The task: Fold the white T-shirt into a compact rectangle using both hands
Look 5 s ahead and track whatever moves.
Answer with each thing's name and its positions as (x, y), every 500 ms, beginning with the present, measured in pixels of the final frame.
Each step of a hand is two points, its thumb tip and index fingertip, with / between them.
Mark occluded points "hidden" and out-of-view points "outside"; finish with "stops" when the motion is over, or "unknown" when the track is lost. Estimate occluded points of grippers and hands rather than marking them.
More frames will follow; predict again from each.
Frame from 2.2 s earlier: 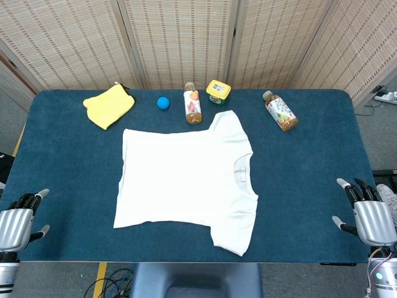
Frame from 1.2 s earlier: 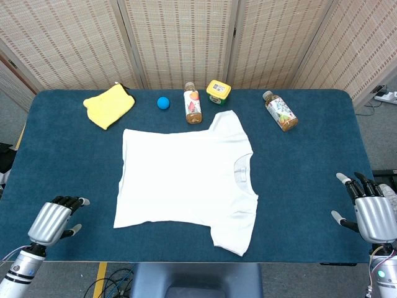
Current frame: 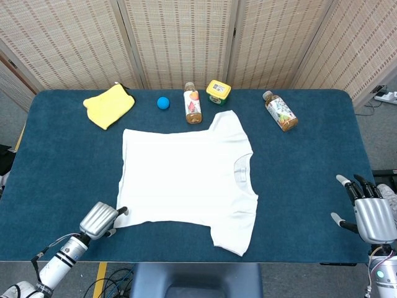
left robot hand: (115, 230)/(127, 213) (117, 227)/(127, 211) (119, 222)/(128, 210) (122, 216)/(127, 210) (118, 215)/(122, 210) (116, 215)/(119, 211) stops
right robot hand: (332, 214)/(337, 176) (334, 215)/(340, 177) (335, 215)/(342, 178) (335, 215)/(341, 178) (309, 217)/(305, 183) (279, 227)/(267, 202) (263, 230)/(251, 213) (257, 227)/(248, 212) (255, 224)/(246, 211) (253, 223)/(245, 211) (252, 222)/(246, 213)

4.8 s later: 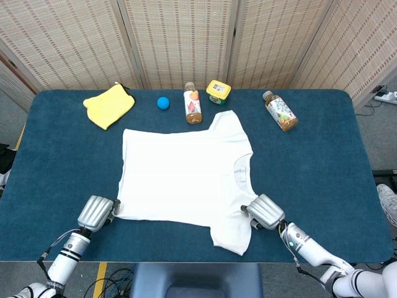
white T-shirt: (189, 179) (189, 179) (190, 179) (191, 194) (191, 207) (190, 219) (190, 226) (192, 215) (190, 209) stops
left robot hand: (115, 214)/(117, 211) (115, 214)/(118, 210) (112, 216)/(114, 212) (98, 233)/(101, 228) (87, 247)/(90, 242) (78, 259)/(81, 254) (75, 264)/(78, 259) (92, 235)/(94, 231) (110, 208)/(112, 204) (114, 198)/(116, 194) (118, 192)/(120, 188)
right robot hand: (252, 222)/(246, 212) (252, 220)/(247, 213) (256, 221)/(252, 215) (270, 237)/(266, 230) (280, 250)/(277, 243) (287, 262)/(282, 255) (290, 268)/(287, 261) (280, 250)/(277, 243) (267, 230)/(264, 224) (259, 220)/(256, 214) (261, 215)/(257, 209)

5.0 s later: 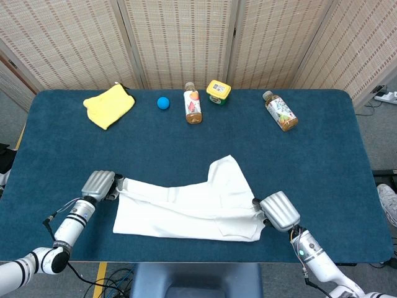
left robot hand: (118, 192)/(120, 188) (117, 189)/(119, 185) (117, 189)/(118, 185) (116, 188)/(118, 184) (115, 188)/(116, 184) (112, 188)/(114, 185) (109, 188)/(110, 184) (107, 187)/(108, 171) (103, 189)/(104, 155) (95, 194)/(93, 159) (93, 196)/(89, 161)
right robot hand: (261, 215)/(257, 209) (259, 209)/(255, 202) (258, 205)/(254, 198) (256, 198)/(252, 192) (255, 194)/(252, 187) (254, 194)/(249, 179) (254, 193)/(245, 164) (256, 190)/(248, 154) (255, 196)/(249, 165) (250, 215)/(244, 197) (249, 220)/(243, 208)

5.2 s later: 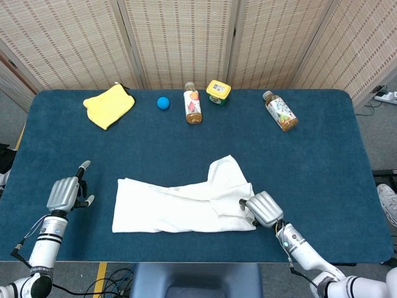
left robot hand: (93, 197)/(89, 161) (91, 196)/(86, 161) (88, 197)/(83, 162) (85, 199)/(79, 164) (84, 200)/(78, 165) (83, 201)/(77, 166) (82, 202)/(76, 167) (82, 202)/(75, 167) (83, 202)/(77, 167) stops
right robot hand: (249, 219)/(243, 208) (244, 212)/(240, 206) (240, 186)/(237, 179) (237, 175)/(234, 167) (237, 166)/(234, 157) (237, 159)/(232, 141) (235, 165)/(230, 145) (233, 167)/(228, 151) (232, 166)/(229, 156) (233, 169)/(230, 162) (238, 179)/(234, 173)

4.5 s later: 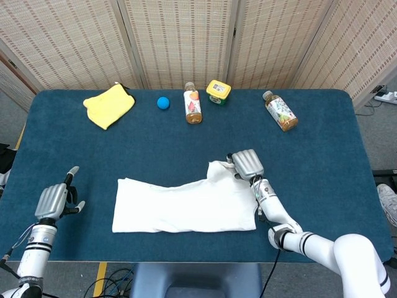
left robot hand: (84, 202)/(78, 167) (85, 202)/(79, 168) (85, 202)/(80, 168) (86, 202)/(81, 167) (86, 202)/(81, 167) (87, 201)/(81, 166) (85, 202)/(80, 167) (84, 200)/(85, 166) (90, 202)/(104, 177) (102, 201)/(118, 184) (112, 202)/(128, 188)
right robot hand: (233, 169)/(230, 162) (238, 179)/(234, 173) (243, 189)/(238, 183) (245, 194)/(237, 184) (245, 197)/(233, 183) (237, 203)/(224, 188) (227, 211)/(216, 199) (240, 195)/(228, 182) (261, 190)/(250, 172) (273, 191)/(263, 172) (280, 192)/(271, 173)

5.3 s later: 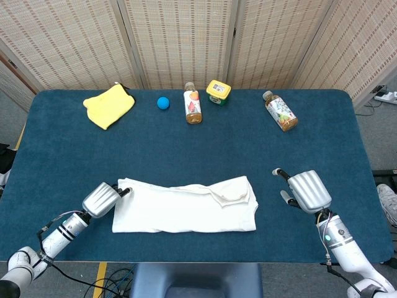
white T-shirt: (186, 206) (186, 206) (186, 206) (186, 206) (186, 206) (186, 206) (183, 206) (164, 206) (137, 206) (132, 206) (143, 206)
left robot hand: (114, 205)/(131, 189) (115, 207)/(135, 189) (115, 207)/(134, 191) (119, 204)/(134, 193) (120, 202)/(129, 197) (122, 201)/(127, 199) (113, 202)/(118, 199) (87, 202)/(92, 197) (60, 203)/(65, 196) (70, 202)/(75, 195) (105, 198)/(110, 191)
right robot hand: (282, 192)/(274, 173) (284, 191)/(277, 172) (286, 191)/(279, 172) (287, 192)/(279, 172) (286, 191)/(279, 172) (287, 191)/(280, 172) (286, 191)/(280, 172) (284, 191)/(277, 172) (283, 192)/(276, 173) (287, 191)/(281, 171) (294, 190)/(288, 170)

